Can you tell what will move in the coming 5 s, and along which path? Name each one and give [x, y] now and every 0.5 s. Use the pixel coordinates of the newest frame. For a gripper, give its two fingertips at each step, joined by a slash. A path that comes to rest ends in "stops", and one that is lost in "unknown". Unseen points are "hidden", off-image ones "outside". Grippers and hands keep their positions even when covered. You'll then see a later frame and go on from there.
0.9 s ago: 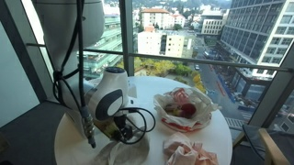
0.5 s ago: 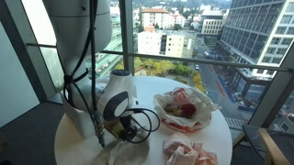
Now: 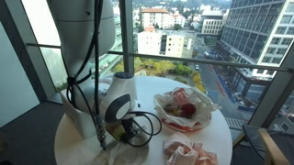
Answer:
off-white cloth towel: [124, 151] [122, 150] [120, 149] [118, 148] [117, 147] [116, 146] [115, 146] [110, 145] stops
gripper: [127, 141]/[123, 137] [123, 135]/[122, 134] [115, 127]/[115, 126] [110, 139]/[110, 138] [107, 143]/[102, 136] [106, 144]/[102, 139] [98, 137]/[97, 137] [84, 137]/[84, 136] [88, 147]/[82, 139] [102, 154]/[88, 145] [98, 152]/[83, 143]

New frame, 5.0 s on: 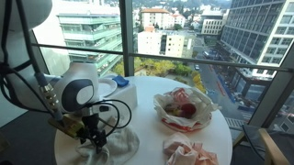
off-white cloth towel: [109, 145] [109, 145] [109, 145] [109, 145] [110, 145] [110, 145] [111, 146] [112, 148] [113, 150] [114, 152] [115, 153]
gripper: [98, 152]/[83, 143] [110, 155]/[95, 149] [110, 153]/[93, 151] [116, 153]/[99, 153] [113, 153]/[104, 153] [109, 154]/[109, 154] [115, 152]/[114, 152] [127, 152]/[127, 152] [134, 163]/[134, 163] outside outside

